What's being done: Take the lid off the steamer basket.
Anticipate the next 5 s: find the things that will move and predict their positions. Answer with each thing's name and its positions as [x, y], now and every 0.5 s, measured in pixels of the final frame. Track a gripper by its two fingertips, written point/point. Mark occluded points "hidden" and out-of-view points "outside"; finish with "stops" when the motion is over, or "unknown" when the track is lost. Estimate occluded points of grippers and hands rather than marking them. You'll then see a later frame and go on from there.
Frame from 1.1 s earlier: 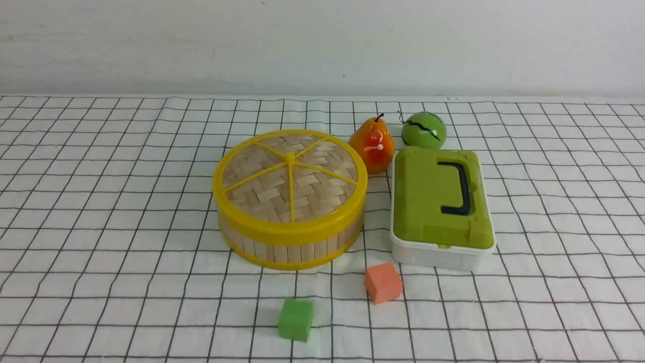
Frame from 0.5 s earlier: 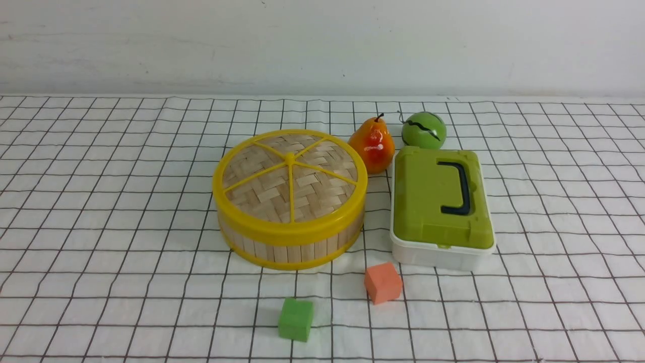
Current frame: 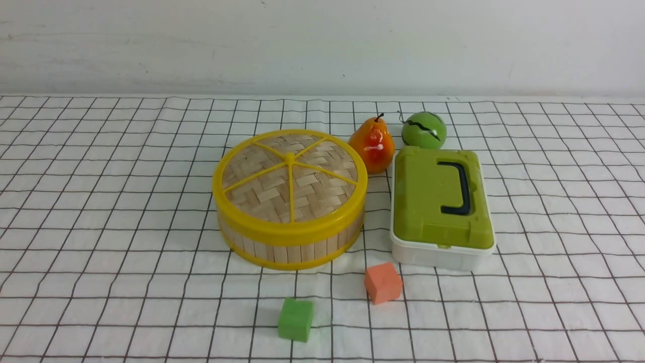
robot's left gripper: outside outside outside outside outside outside [205, 129]/[205, 129] [273, 130]/[278, 130] [277, 144]/[301, 148] [288, 153]/[294, 153] [283, 152]/[298, 154]

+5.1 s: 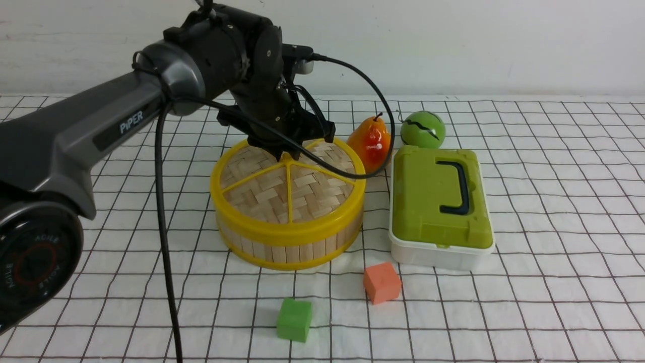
yellow-rimmed woven bamboo steamer lid: [288, 183] [218, 129] [102, 40] [121, 147] [133, 211] stops
robot's left gripper: [283, 152]/[299, 154] [284, 150]/[292, 151] [86, 10]/[98, 10] [122, 184]/[132, 184] [54, 0]/outside outside outside outside outside stops

